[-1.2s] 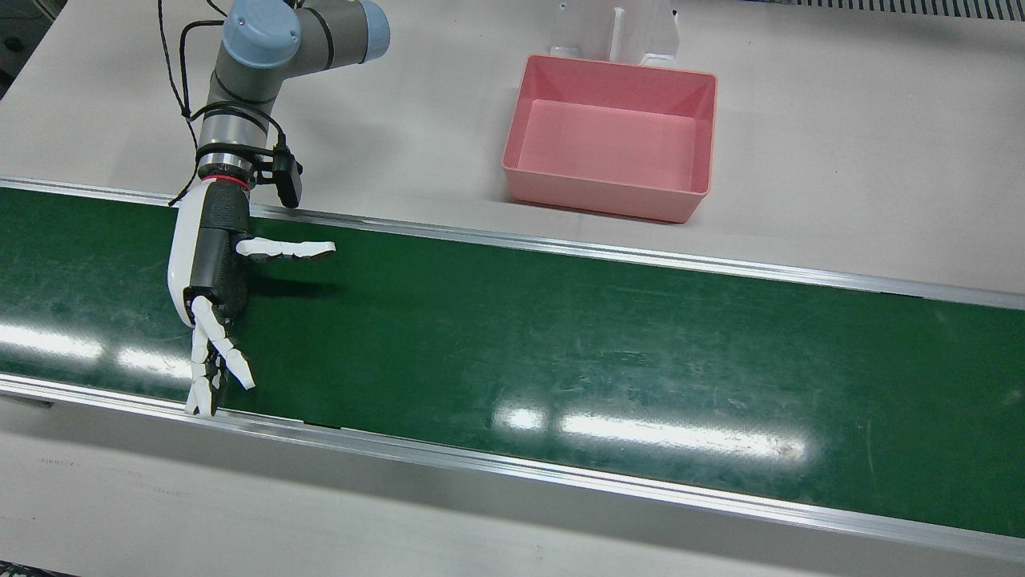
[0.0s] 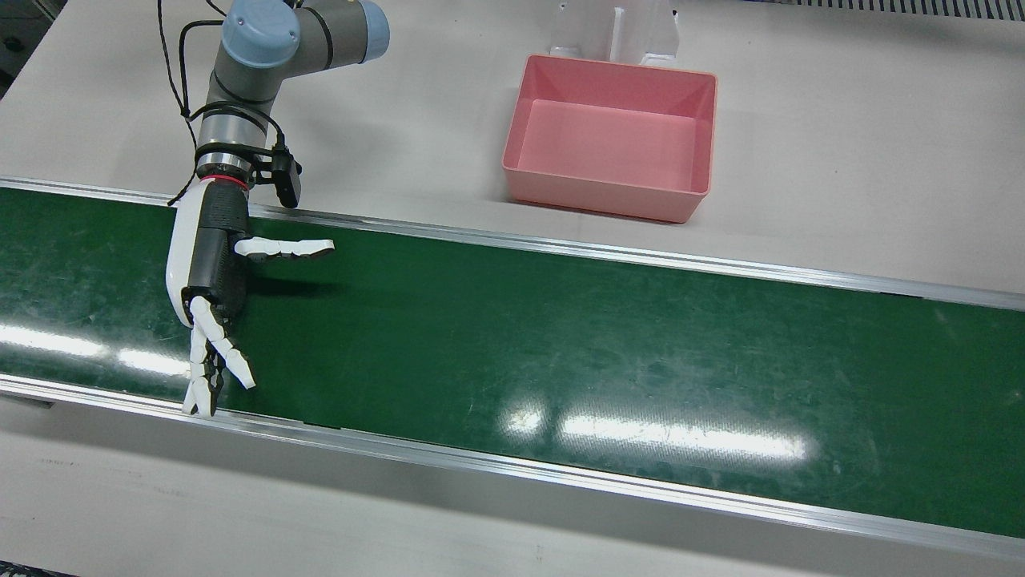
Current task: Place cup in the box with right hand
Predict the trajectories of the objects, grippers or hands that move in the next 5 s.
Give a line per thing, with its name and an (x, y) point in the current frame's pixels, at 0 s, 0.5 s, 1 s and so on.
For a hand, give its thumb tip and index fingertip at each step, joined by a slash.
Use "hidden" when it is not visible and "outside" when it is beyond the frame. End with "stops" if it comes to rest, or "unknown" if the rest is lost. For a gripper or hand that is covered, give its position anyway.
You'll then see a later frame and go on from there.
blue plastic cup: hidden hidden (902, 391) (808, 378) (710, 364) (607, 349) (495, 333) (341, 313) (252, 290) (217, 263) (334, 197)
five-fingered robot hand: (331, 244)/(251, 385) (320, 248)/(238, 388) (312, 250)/(228, 390) (311, 251)/(227, 391) (310, 252)/(226, 391) (310, 252)/(226, 391) (310, 252)/(228, 390) (315, 254)/(241, 383) (301, 253)/(243, 361) (271, 250)/(236, 328) (376, 174)/(363, 251)

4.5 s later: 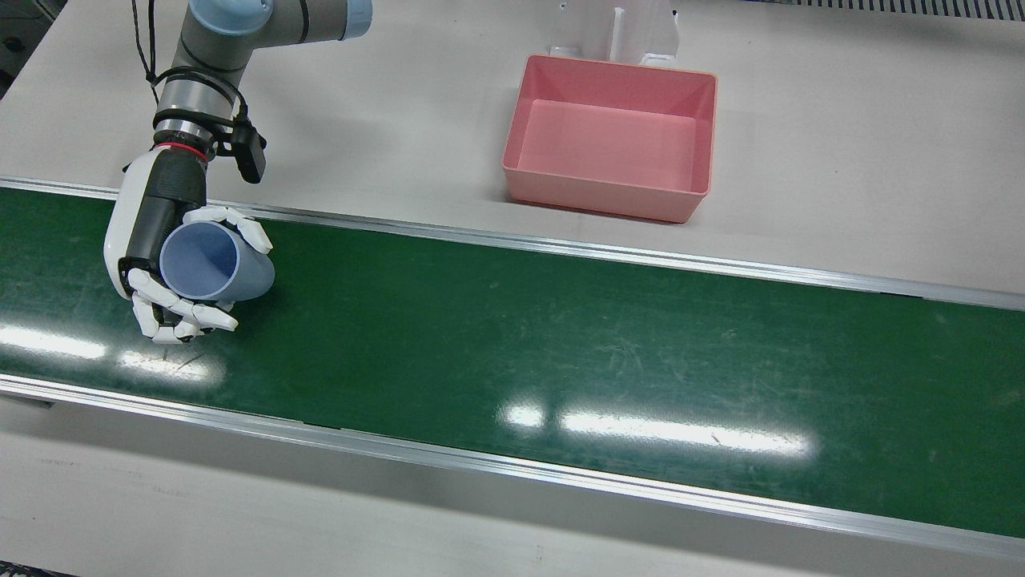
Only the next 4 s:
blue plastic cup: (215, 261) (343, 192) (471, 123) (599, 54) (622, 101) (643, 150) (651, 170) (653, 176) (655, 181)
five-fingered robot hand: (269, 250)/(235, 325) (384, 168)/(372, 246) (499, 87)/(509, 166) (614, 5)/(646, 87) (584, 3)/(615, 90) (550, 2)/(581, 95) outside outside outside

